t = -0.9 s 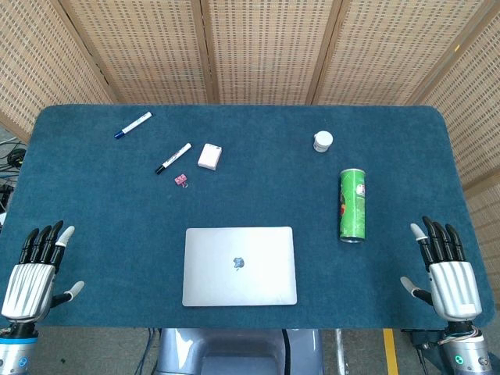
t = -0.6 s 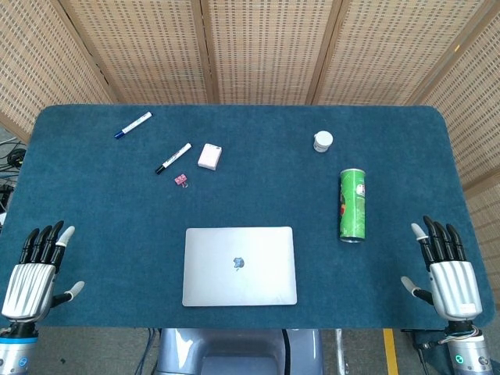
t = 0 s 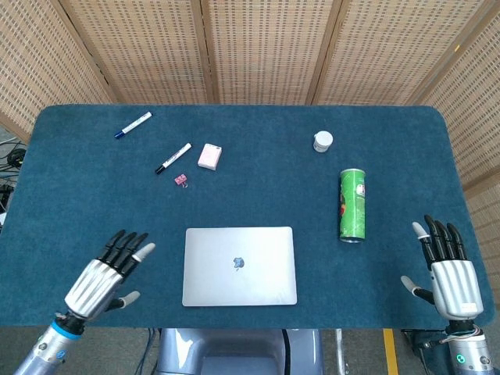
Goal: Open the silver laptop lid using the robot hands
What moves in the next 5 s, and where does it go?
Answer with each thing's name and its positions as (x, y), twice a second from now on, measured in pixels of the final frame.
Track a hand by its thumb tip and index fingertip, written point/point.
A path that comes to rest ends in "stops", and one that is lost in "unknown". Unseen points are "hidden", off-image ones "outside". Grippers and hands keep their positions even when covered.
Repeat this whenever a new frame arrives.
silver laptop: (239, 266) (239, 266) (239, 266) (239, 266) (242, 260) (243, 248) (247, 235) (246, 233) (245, 232) stops
left robot hand: (138, 294)/(154, 245) (207, 318)/(246, 288) (225, 314)/(265, 286) (234, 312)/(274, 284) (241, 303)/(274, 280) (242, 288)/(272, 264) (248, 263)/(275, 235) (247, 255)/(272, 226) (245, 253)/(270, 224) (245, 251)/(269, 221) (239, 245)/(263, 213)
right robot hand: (402, 277)/(413, 223) (405, 277)/(416, 223) (405, 276)/(418, 222) (405, 276)/(418, 221) (406, 276)/(420, 221) (404, 277)/(416, 222) (372, 279)/(362, 251) (334, 281)/(316, 270) (316, 280)/(299, 262) (306, 281)/(289, 263) (303, 281)/(285, 265)

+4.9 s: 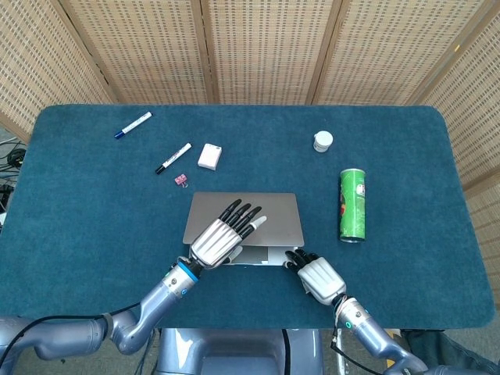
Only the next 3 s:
silver laptop: (244, 229) (243, 228) (244, 227) (245, 216) (245, 208) stops
left robot hand: (241, 248)/(266, 217) (230, 233)/(253, 197) (216, 202)/(234, 164) (213, 176)/(227, 137) (207, 158)/(218, 118) (200, 155)/(210, 114) (197, 153)/(209, 112)

